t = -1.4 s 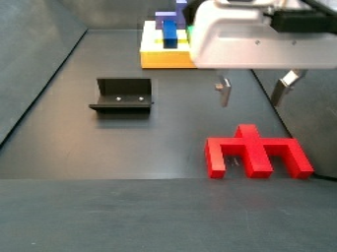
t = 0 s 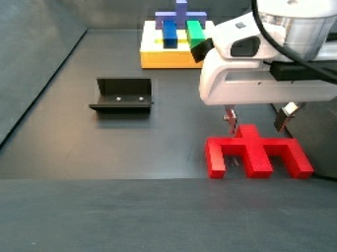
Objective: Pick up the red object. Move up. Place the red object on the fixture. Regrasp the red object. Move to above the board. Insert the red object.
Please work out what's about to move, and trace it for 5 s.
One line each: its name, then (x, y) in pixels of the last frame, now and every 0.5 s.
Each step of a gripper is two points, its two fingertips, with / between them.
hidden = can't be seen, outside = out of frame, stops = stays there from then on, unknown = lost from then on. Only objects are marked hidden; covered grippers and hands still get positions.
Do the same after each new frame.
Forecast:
red three-pronged block: (256, 150) (260, 150) (263, 150) (265, 148) (264, 145) (263, 141) (253, 130) (238, 112) (223, 95) (205, 82) (185, 74)
gripper: (230, 129)/(275, 127) (231, 135)/(276, 132) (232, 138)/(276, 136) (243, 136)/(263, 135) (243, 134)/(263, 133) (241, 127)/(260, 127) (247, 111)/(268, 110) (231, 98)/(251, 98) (207, 83)/(227, 83) (194, 68)/(213, 68) (173, 61)/(192, 61)

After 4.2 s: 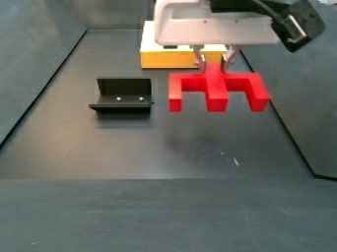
red three-pronged block: (216, 88) (198, 78) (176, 73) (157, 71) (144, 71) (133, 72) (124, 78) (117, 82) (115, 82) stops
gripper: (201, 76)/(220, 76) (186, 65)/(205, 64) (165, 59)/(184, 59) (148, 55)/(166, 57) (136, 56)/(154, 56) (125, 56)/(142, 56) (115, 62)/(131, 62) (107, 67)/(124, 67) (105, 63)/(122, 63) (99, 66)/(131, 66) (96, 64)/(134, 65)

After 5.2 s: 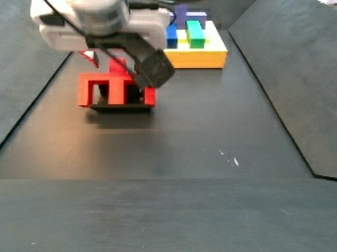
gripper: (96, 62)/(134, 63) (95, 62)/(133, 63) (94, 62)/(132, 63) (94, 64)/(132, 65) (98, 57)/(136, 59) (97, 57)/(136, 59) (97, 61)/(135, 62) (99, 69)/(136, 70) (100, 69)/(137, 70) (111, 69)/(127, 69) (111, 68)/(128, 69)

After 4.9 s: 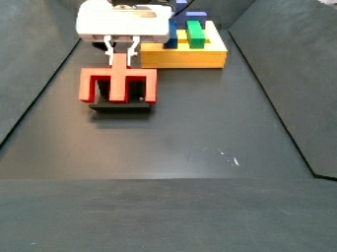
red three-pronged block: (118, 80) (120, 80) (116, 61) hidden hidden hidden hidden hidden hidden hidden (181, 6)
gripper: (112, 67)/(128, 67) (112, 69)/(128, 69) (113, 64)/(130, 63) outside outside outside outside outside outside outside outside

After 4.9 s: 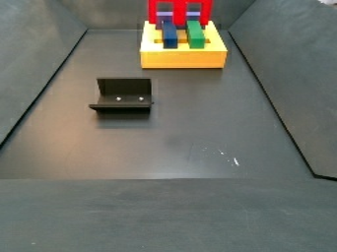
red three-pronged block: (180, 5) (184, 9) (183, 11) (183, 11) (183, 10) (183, 10) (182, 9) (183, 9) (184, 12) (185, 16) (185, 20)
gripper: outside outside outside outside outside outside outside outside outside (178, 3)/(193, 3) (178, 5)/(192, 5)

